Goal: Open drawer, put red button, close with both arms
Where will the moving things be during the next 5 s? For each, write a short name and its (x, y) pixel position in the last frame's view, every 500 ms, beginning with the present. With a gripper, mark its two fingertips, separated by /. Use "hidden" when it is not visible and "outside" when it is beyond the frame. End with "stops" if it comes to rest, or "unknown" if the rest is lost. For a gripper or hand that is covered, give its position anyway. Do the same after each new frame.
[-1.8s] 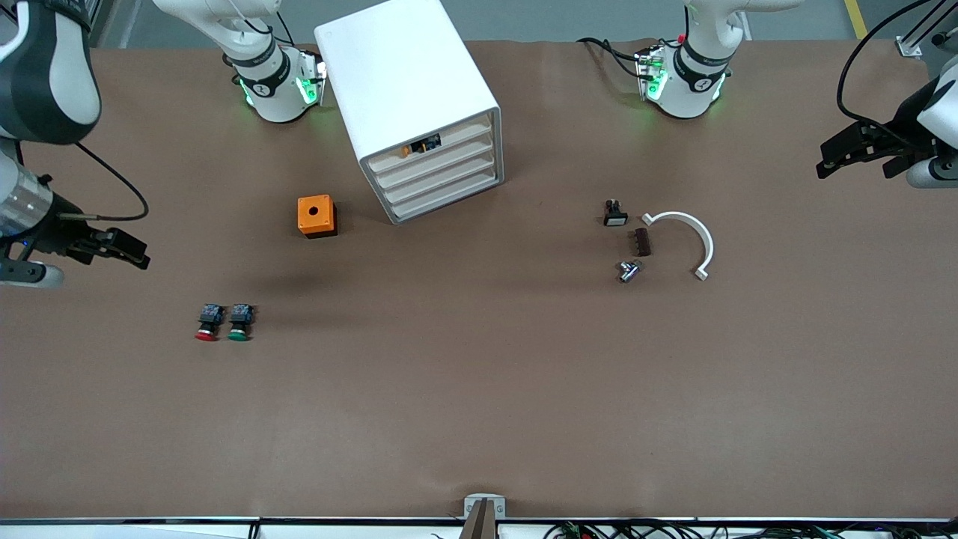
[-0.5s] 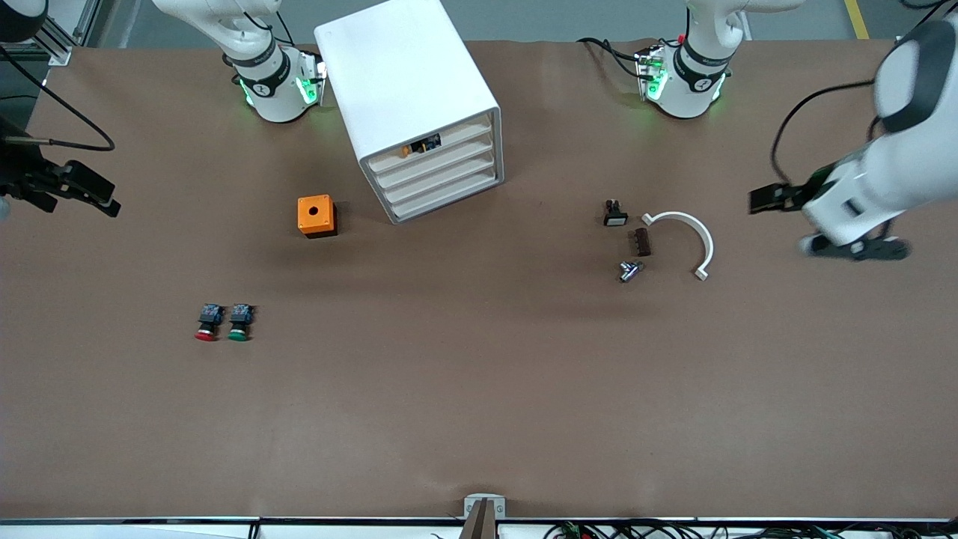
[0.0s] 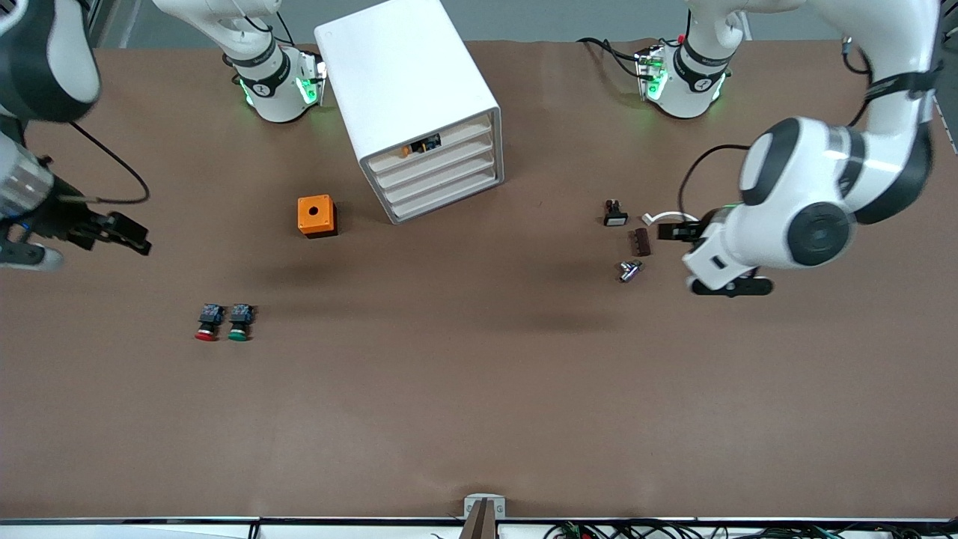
red push button: (210, 322) (210, 322) (210, 322) (210, 322) (210, 322) (207, 322) (202, 321) (204, 304) (221, 284) (285, 253) (355, 220)
white cabinet drawer: (415, 124) (415, 124) (415, 124) (415, 124) (415, 124) (415, 124) (415, 124) (421, 138) (430, 156) (445, 185) (446, 186)
robot's left gripper: (665, 231)/(712, 231) (587, 232)/(629, 217) (519, 239)/(545, 202) (487, 225)/(499, 189) (471, 203)/(477, 171) (463, 165)/(467, 144) (462, 146)/(463, 135) (462, 146)/(463, 140) (477, 182)/(478, 178) (489, 208)/(490, 203) (489, 229)/(494, 207)
robot's right gripper: (96, 246)/(147, 251) (135, 287)/(181, 292) (150, 313)/(191, 319) (174, 318)/(212, 323) (186, 312)/(222, 317) (200, 316)/(216, 318) (197, 316)/(213, 318) (187, 293)/(204, 296) (216, 271)/(233, 278) (288, 238)/(302, 251) (364, 204)/(375, 220)

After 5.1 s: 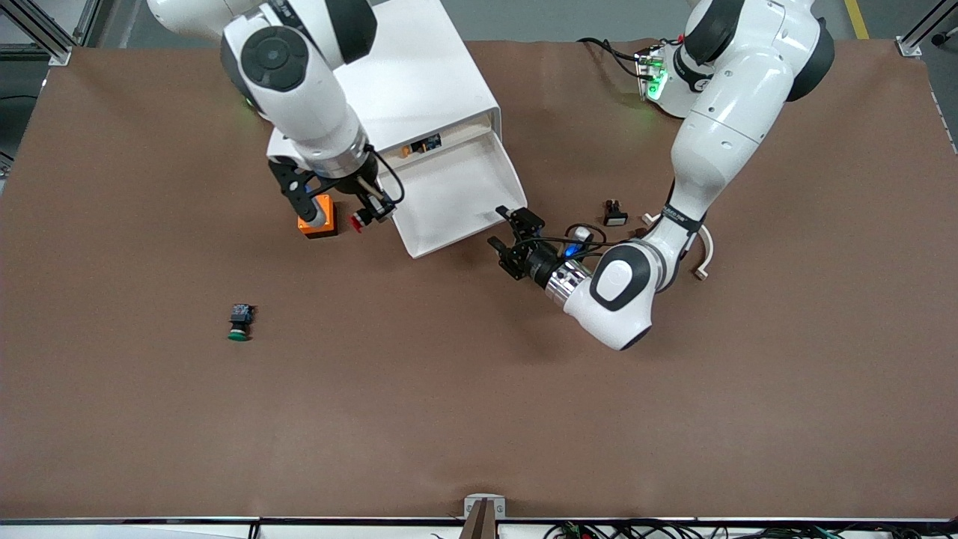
red push button: (368, 214) (421, 217) (453, 219) (455, 222) (456, 224) (456, 223) (449, 214) (438, 191) (430, 172) (427, 163) (427, 163)
white cabinet drawer: (446, 186) (446, 186) (446, 186) (446, 186) (446, 186) (446, 186) (440, 175) (428, 152) (419, 133) (415, 124) (415, 124)
robot's left gripper: (490, 237)/(497, 209) (508, 267)/(529, 228) (526, 296)/(557, 263) (526, 309)/(563, 284) (506, 296)/(546, 277) (483, 271)/(524, 256) (457, 241)/(497, 228) (441, 213)/(478, 197) (429, 193)/(464, 174) (425, 186)/(459, 167) (427, 201)/(462, 180)
robot's right gripper: (374, 200)/(385, 216) (432, 202)/(440, 217) (456, 211)/(463, 225) (455, 206)/(467, 229) (423, 212)/(442, 248) (323, 240)/(356, 271) (222, 254)/(264, 275) (134, 248)/(184, 257) (88, 229)/(143, 234) (71, 216)/(129, 218) (46, 208)/(106, 211)

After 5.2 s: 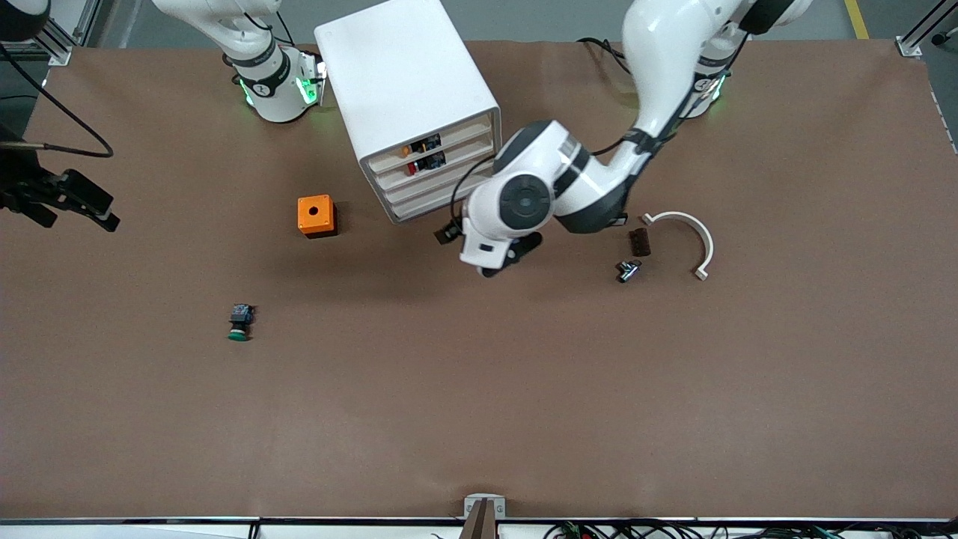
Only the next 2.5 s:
robot's left gripper: (447, 232)/(483, 208) (553, 252)/(596, 227) (695, 203)/(748, 195) (805, 159)/(863, 160) (801, 176)/(858, 176) (825, 189)/(887, 189)
robot's right gripper: (57, 223)/(115, 227) (66, 230)/(123, 234) (75, 215)/(130, 219) (74, 215)/(129, 218) (39, 233)/(98, 238) (36, 238)/(96, 243)

